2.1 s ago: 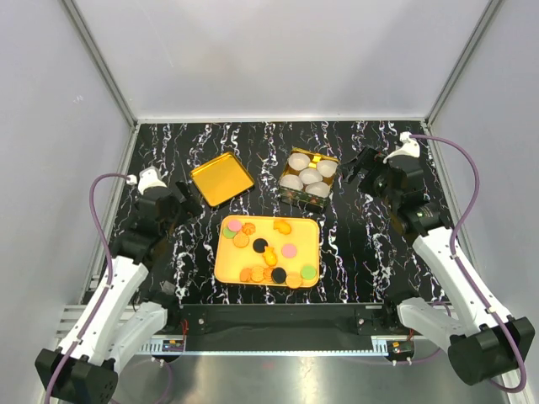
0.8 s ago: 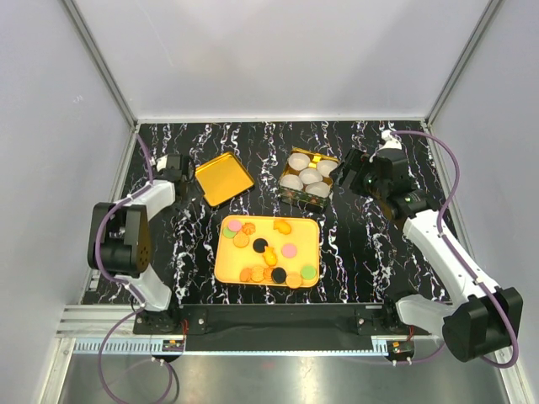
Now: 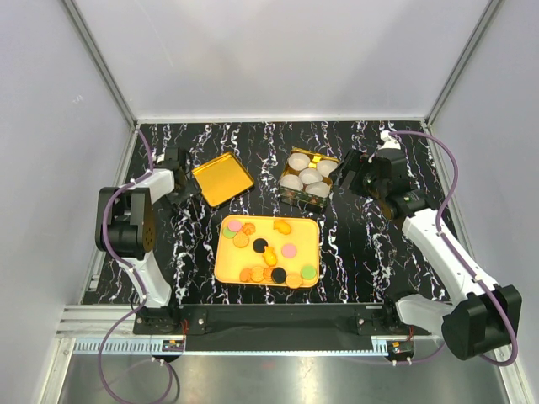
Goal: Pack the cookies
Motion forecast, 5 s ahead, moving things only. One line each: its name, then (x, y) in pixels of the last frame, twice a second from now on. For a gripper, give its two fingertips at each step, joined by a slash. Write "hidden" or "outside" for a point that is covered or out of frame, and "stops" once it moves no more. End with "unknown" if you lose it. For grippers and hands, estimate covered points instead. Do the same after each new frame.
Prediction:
metal tongs: (187, 195) (187, 194) (174, 169) (199, 182) (231, 216) (255, 238) (253, 251) (258, 260) (264, 264) (267, 266) (268, 259)
robot's left gripper: (173, 207)/(193, 196) (176, 206)/(189, 199) (162, 181)/(178, 173) (191, 188)/(206, 185) (229, 219)/(245, 222) (248, 241)/(262, 246) (242, 254)/(257, 260) (247, 263)/(261, 270) (256, 266)/(269, 274) (260, 268)/(272, 275) (262, 261)/(272, 267)

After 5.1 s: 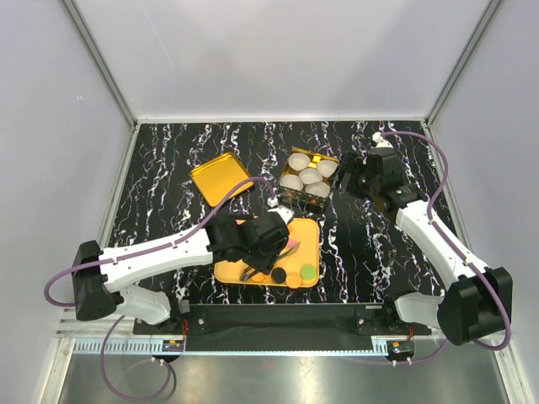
metal tongs: (269, 258) (269, 260) (270, 263) (270, 264) (269, 265) (268, 261) (264, 242) (273, 190) (284, 171) (288, 173) (288, 173)
pink round cookie: (291, 247) (288, 247) (287, 251) (288, 252) (286, 251) (285, 248) (284, 225) (292, 171) (299, 155) (302, 160) (301, 163)
robot's left gripper: (261, 261)/(272, 267) (260, 263)/(272, 269) (259, 264)/(272, 271) (258, 265)/(271, 273) (259, 266)/(270, 272) (259, 263)/(270, 269) (255, 244)/(266, 250) (267, 174)/(278, 177) (281, 171)/(291, 174) stops

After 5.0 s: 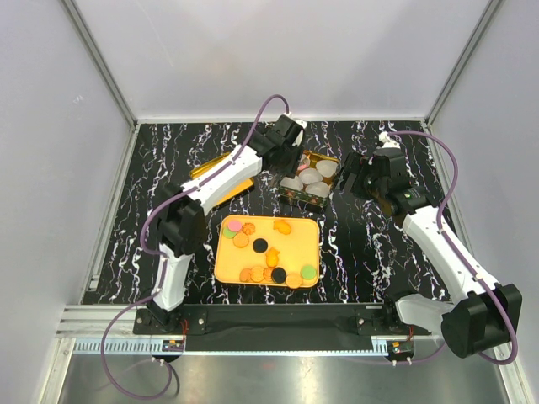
metal tongs: (288, 173) (276, 193) (261, 225) (259, 240) (263, 241) (265, 243) (266, 245) (263, 243) (257, 240) (254, 239) (252, 240)
robot's left gripper: (281, 170)/(292, 174) (258, 167)/(270, 171) (248, 228)/(260, 234) (250, 245)/(262, 251) (255, 246)/(268, 251) (255, 249)/(268, 254) (256, 250)/(269, 255) (252, 247)/(265, 251) (247, 244)/(261, 248) (245, 243)/(258, 247) (242, 244)/(255, 248)

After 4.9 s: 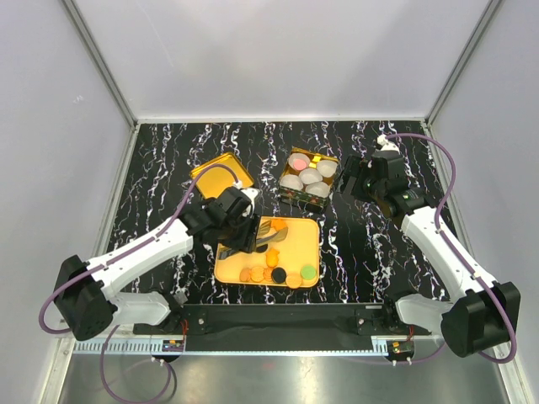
metal tongs: (252, 240) (254, 238) (256, 239) (257, 241) (258, 240) (257, 239) (257, 236) (256, 234) (264, 224) (273, 211) (297, 177)
orange fish-shaped cookie: (279, 225) (279, 225) (278, 225) (279, 225) (279, 225) (277, 225) (274, 224) (274, 222) (285, 209) (296, 194) (314, 165)
robot's left gripper: (242, 244)/(255, 248) (243, 241)/(258, 246) (244, 241)/(259, 247) (245, 242)/(260, 249) (246, 241)/(260, 248) (247, 241)/(259, 247) (248, 238)/(259, 243) (246, 238)/(257, 243) (249, 233)/(260, 239) (264, 212)/(276, 217) (289, 177)/(300, 181)

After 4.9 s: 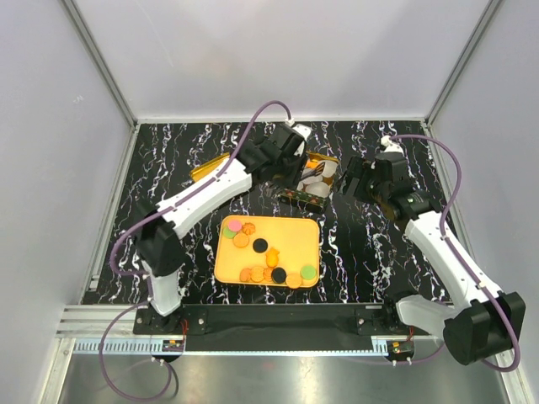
metal tongs: (295, 178) (310, 175) (311, 175) (286, 192) (260, 211) (236, 230) (235, 242) (237, 247) (238, 250) stops
orange fish-shaped cookie: (312, 165) (325, 165) (327, 171) stops
robot's left gripper: (286, 180)/(297, 184) (300, 175)/(310, 180) (300, 172)/(313, 178) (299, 170)/(312, 176) (263, 181)/(278, 187) (224, 233)/(239, 239) (225, 245)/(239, 253) (227, 249)/(240, 257) (229, 251)/(242, 258) stops

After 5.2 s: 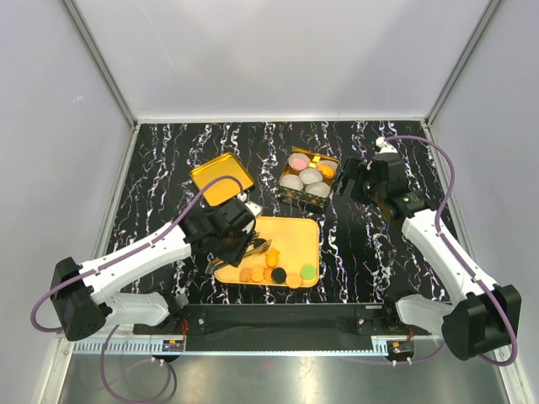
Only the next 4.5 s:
metal tongs: (238, 254) (242, 243) (261, 213) (287, 182) (299, 180) (298, 179) (298, 181) (290, 177) (266, 202) (245, 249)
black round cookie: (260, 244) (262, 232) (281, 200) (303, 169) (311, 172) (309, 175) stops
robot's left gripper: (230, 256)/(240, 261) (233, 246)/(243, 251) (252, 214)/(262, 219) (286, 177)/(296, 181) (291, 179)/(300, 184) (289, 180)/(299, 184) (287, 183)/(299, 188) (287, 169)/(299, 174) (249, 209)/(262, 215) (236, 250)/(247, 258)

